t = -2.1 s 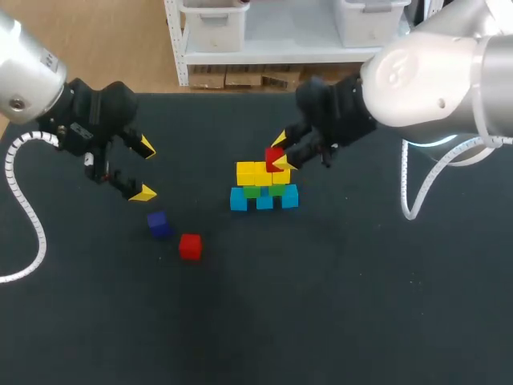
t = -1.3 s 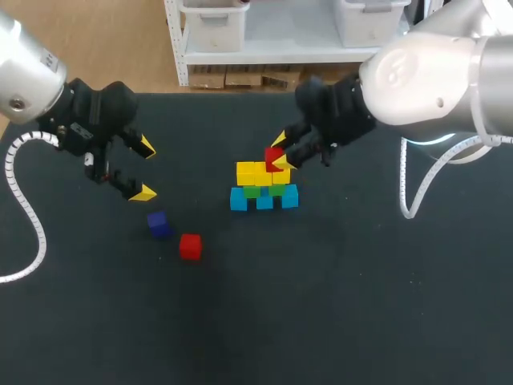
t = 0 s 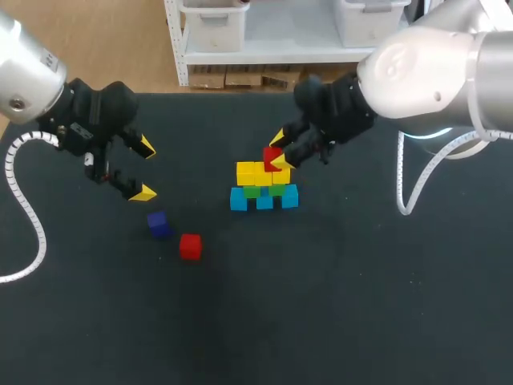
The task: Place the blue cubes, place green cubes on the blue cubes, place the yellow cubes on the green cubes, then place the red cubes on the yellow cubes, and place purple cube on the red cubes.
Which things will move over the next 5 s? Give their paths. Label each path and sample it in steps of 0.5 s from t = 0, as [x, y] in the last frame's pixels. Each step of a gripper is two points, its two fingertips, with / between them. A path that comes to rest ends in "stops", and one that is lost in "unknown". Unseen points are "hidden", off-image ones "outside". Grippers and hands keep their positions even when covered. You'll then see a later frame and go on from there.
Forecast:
red cube: [190, 247] [190, 247] [190, 247] [190, 247] [190, 247] [190, 247] [190, 247] [190, 247] [190, 247] [194, 243] [190, 211]
robot's left gripper: [150, 155]/[150, 195] [150, 155]/[150, 195] [150, 155]/[150, 195] [150, 155]/[150, 195] [150, 155]/[150, 195] [161, 168]/[153, 211] [183, 215]/[182, 260] [186, 225]/[184, 268] [185, 230]/[183, 262] [188, 239]/[187, 253] [183, 204]/[184, 218]
robot's right gripper: [275, 164]/[274, 148] [278, 165]/[276, 137] [313, 166]/[310, 126] [354, 176]/[350, 136] [382, 184]/[377, 143] stops

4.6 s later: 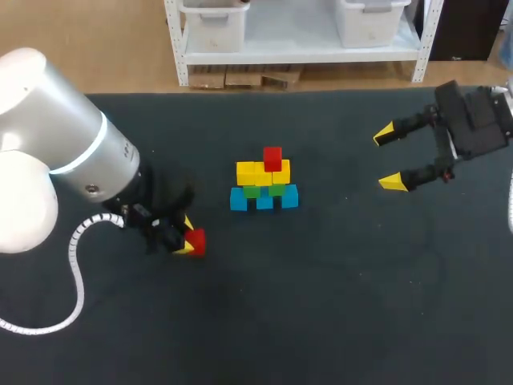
red cube: [195, 242] [189, 203] [204, 180] [219, 163] [235, 158] [248, 159] [251, 159] stops
robot's left gripper: [189, 235]/[188, 249] [182, 196]/[182, 211] [194, 164]/[193, 178] [212, 154]/[211, 168] [229, 148]/[228, 162] [243, 151]/[242, 164] [245, 150]/[243, 163] stops

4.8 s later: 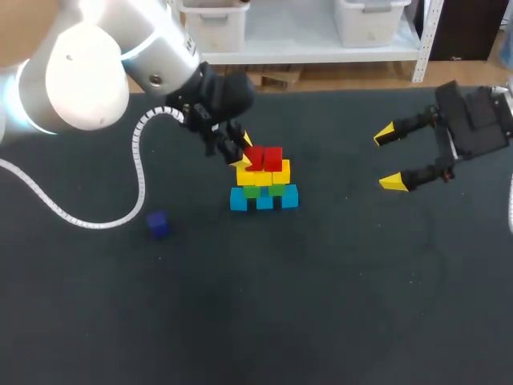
robot's left gripper: [248, 150]/[247, 163] [248, 151]/[247, 163] [250, 149]/[248, 167] [242, 142]/[240, 162] [229, 162]/[229, 162] [236, 164]/[236, 164] [239, 162]/[239, 162] [238, 162]/[238, 162] [232, 156]/[232, 156] [192, 163]/[194, 183] [159, 184]/[164, 221]

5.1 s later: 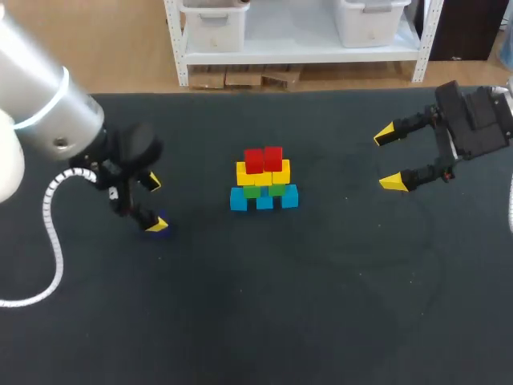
purple cube: [159, 225] [159, 225] [159, 224] [156, 217] [189, 189] [222, 161] [248, 144] [261, 146] stops
robot's left gripper: [155, 188]/[161, 226] [147, 201]/[153, 235] [154, 214]/[157, 230] [154, 209]/[156, 221] [184, 159]/[185, 174] [226, 141]/[224, 155] [247, 136]/[247, 149] [260, 137]/[259, 149] stops

